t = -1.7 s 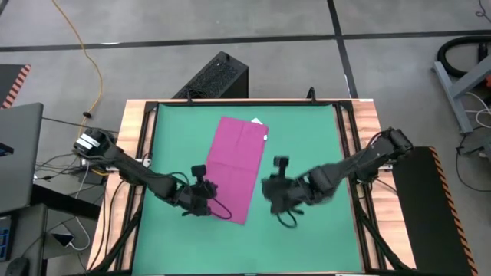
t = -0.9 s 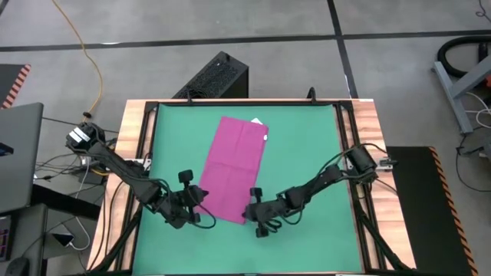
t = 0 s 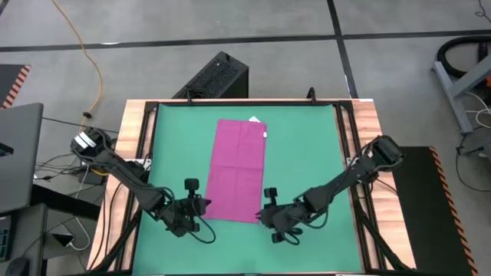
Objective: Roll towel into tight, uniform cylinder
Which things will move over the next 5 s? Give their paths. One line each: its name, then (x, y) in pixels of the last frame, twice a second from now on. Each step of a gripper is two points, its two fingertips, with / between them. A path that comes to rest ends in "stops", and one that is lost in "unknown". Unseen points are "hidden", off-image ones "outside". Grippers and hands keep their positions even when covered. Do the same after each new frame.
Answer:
robot's left gripper: (213, 202)/(213, 202) (210, 205)/(209, 209) (210, 204)/(209, 210) (210, 203)/(210, 208) (214, 200)/(214, 205) (210, 210)/(210, 210) (212, 215)/(212, 215) (211, 218)/(211, 218) (209, 216)/(209, 216) (211, 210)/(211, 210) (213, 203)/(213, 203)
robot's right gripper: (256, 219)/(255, 215) (256, 233)/(252, 219) (256, 223)/(255, 212) (257, 215)/(257, 214) (257, 222)/(257, 221) (257, 220)/(257, 220) (255, 221)/(255, 221) (259, 209)/(259, 209) (261, 206)/(261, 206) stops

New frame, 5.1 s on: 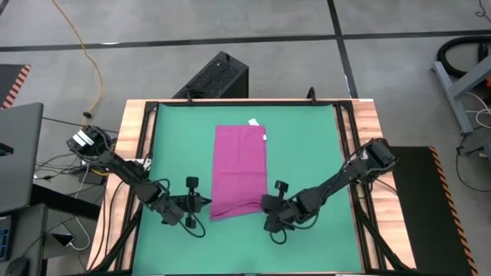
robot's right gripper: (261, 202)/(261, 202) (264, 197)/(264, 197) (264, 197)/(264, 196) (268, 194)/(268, 193) (270, 195)/(270, 195) (272, 196)/(272, 195) (270, 197)/(270, 196) (269, 198)/(269, 197) (261, 202)/(262, 202) (262, 203)/(262, 203) (260, 199)/(260, 196)

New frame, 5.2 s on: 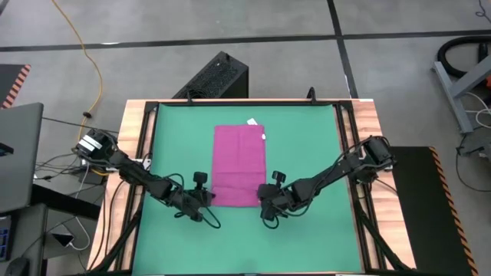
robot's left gripper: (216, 196)/(216, 196) (216, 196)/(216, 196) (217, 195)/(217, 195) (222, 195)/(222, 195) (226, 192)/(226, 192) (225, 193)/(225, 193) (224, 198)/(224, 198) (223, 198)/(223, 198) stops
robot's right gripper: (259, 196)/(261, 193) (261, 195)/(263, 186) (256, 215)/(255, 205) (259, 210)/(258, 199) (262, 205)/(262, 195) (264, 199)/(264, 198) (261, 199)/(261, 199) (260, 199)/(260, 199) (258, 192)/(258, 192) (256, 184)/(256, 184) (256, 185)/(256, 185)

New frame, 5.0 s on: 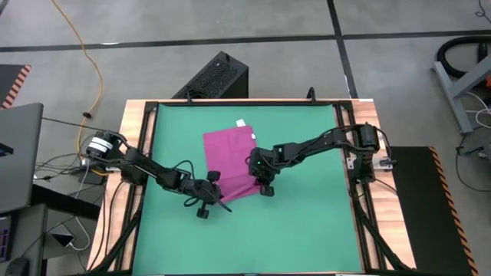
robot's left gripper: (221, 201)/(221, 201) (210, 193)/(210, 193) (217, 204)/(217, 204) (219, 193)/(219, 193) (218, 191)/(218, 191) (215, 191)/(215, 191) (215, 191)/(215, 191) (217, 191)/(217, 191) (216, 191)/(216, 191) (220, 184)/(220, 184) (226, 191)/(226, 191)
robot's right gripper: (256, 185)/(256, 185) (256, 186)/(256, 185) (255, 185)/(255, 185) (255, 185)/(255, 185) (254, 186)/(254, 183) (255, 179)/(255, 174) (263, 186)/(261, 178) (260, 183)/(260, 180) stops

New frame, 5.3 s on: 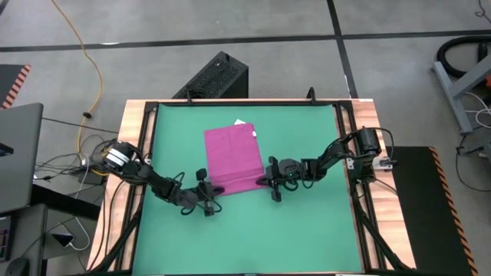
magenta towel: (234, 159) (235, 159) (236, 159) (235, 159) (235, 160) (234, 161) (243, 165) (242, 163) (240, 161) (237, 160) (236, 160)
robot's left gripper: (225, 189)/(225, 189) (222, 191)/(222, 191) (221, 191)/(221, 191) (221, 192)/(221, 192) (221, 193)/(221, 193) (221, 192)/(221, 192) (229, 185)/(229, 185) (233, 182)/(233, 182) (231, 185)/(231, 185) (229, 189)/(229, 189) (229, 189)/(229, 189)
robot's right gripper: (258, 186)/(258, 185) (257, 183)/(257, 181) (261, 192)/(258, 182) (261, 188)/(259, 179) (260, 179)/(260, 177) (262, 188)/(262, 187) (267, 187)/(267, 186) (263, 185)/(263, 184) (263, 179)/(263, 178) (261, 169)/(261, 168) (258, 167)/(258, 166)

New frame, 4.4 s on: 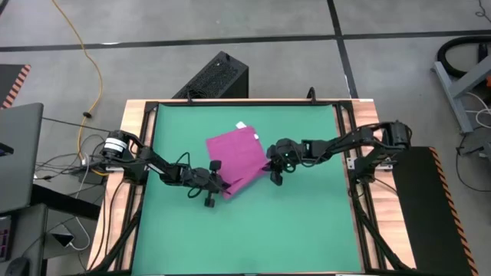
robot's left gripper: (229, 189)/(229, 189) (229, 189)/(229, 189) (229, 190)/(229, 190) (229, 191)/(229, 191) (229, 193)/(229, 193) (227, 187)/(227, 187) (218, 179)/(218, 179) (224, 191)/(224, 191) (225, 187)/(225, 187) (221, 180)/(221, 180) (217, 173)/(217, 173)

